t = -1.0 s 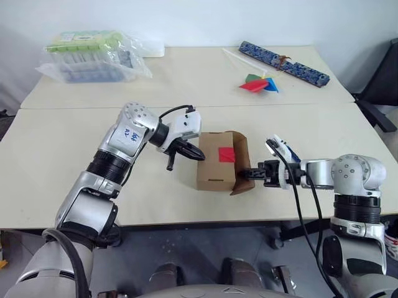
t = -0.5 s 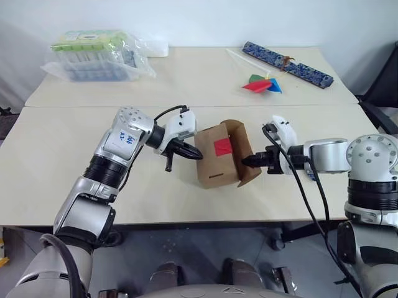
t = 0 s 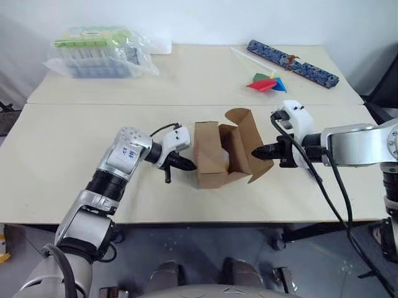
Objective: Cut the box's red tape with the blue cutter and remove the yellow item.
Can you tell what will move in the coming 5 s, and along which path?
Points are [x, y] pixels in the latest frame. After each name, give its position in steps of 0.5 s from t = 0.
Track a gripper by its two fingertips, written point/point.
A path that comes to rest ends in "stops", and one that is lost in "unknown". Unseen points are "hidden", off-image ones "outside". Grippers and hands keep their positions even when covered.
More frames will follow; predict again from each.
brown cardboard box: [228, 151] [222, 151] [216, 151] [219, 153] [224, 157] [237, 161] [235, 159] [234, 159] [228, 161] [227, 163] [229, 165]
yellow and white plush toy: [219, 160] [214, 161] [210, 162] [210, 164] [213, 164] [225, 161] [222, 158] [220, 158] [203, 161] [202, 162] [206, 162]
left gripper: [197, 168]/[196, 166] [196, 140]/[195, 138] [195, 112]/[194, 110] [195, 139]/[195, 137] [189, 159]/[189, 157] [187, 166]/[187, 165] [205, 148]/[204, 147] [209, 156]/[209, 154] [186, 170]/[186, 168] [188, 174]/[188, 173] [190, 175]/[190, 173]
right gripper: [251, 154]/[252, 152] [245, 151]/[246, 149] [239, 147]/[240, 146] [246, 153]/[246, 151] [256, 161]/[257, 160] [265, 167]/[266, 165] [262, 163]/[263, 162] [261, 162]/[261, 160] [260, 163]/[261, 161] [257, 168]/[257, 166] [256, 176]/[258, 172]

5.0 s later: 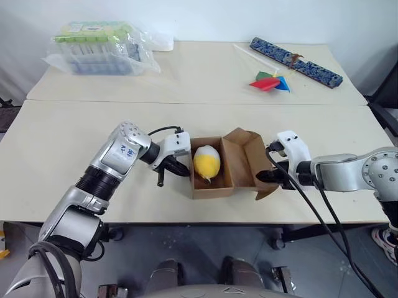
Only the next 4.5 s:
brown cardboard box: [228, 165] [235, 161] [235, 161] [235, 161] [235, 162] [236, 164] stops
yellow and white plush toy: [206, 162] [206, 162] [206, 162] [206, 162] [207, 162] [199, 153] [170, 125] [132, 126] [115, 133] [112, 136]
left gripper: [190, 175]/[190, 173] [188, 174]/[188, 172] [171, 148]/[169, 137] [192, 158]/[194, 136] [202, 170]/[209, 149] [197, 159]/[202, 146] [170, 127]/[170, 120] [134, 126]/[131, 122] [122, 130]/[117, 128] [141, 133]/[124, 115]
right gripper: [256, 176]/[256, 174] [258, 166]/[277, 143] [264, 161]/[279, 136] [258, 167]/[272, 139] [257, 174]/[274, 145] [257, 171]/[274, 141] [254, 156]/[268, 124] [242, 141]/[250, 108] [232, 143]/[237, 111] [251, 150]/[257, 121]

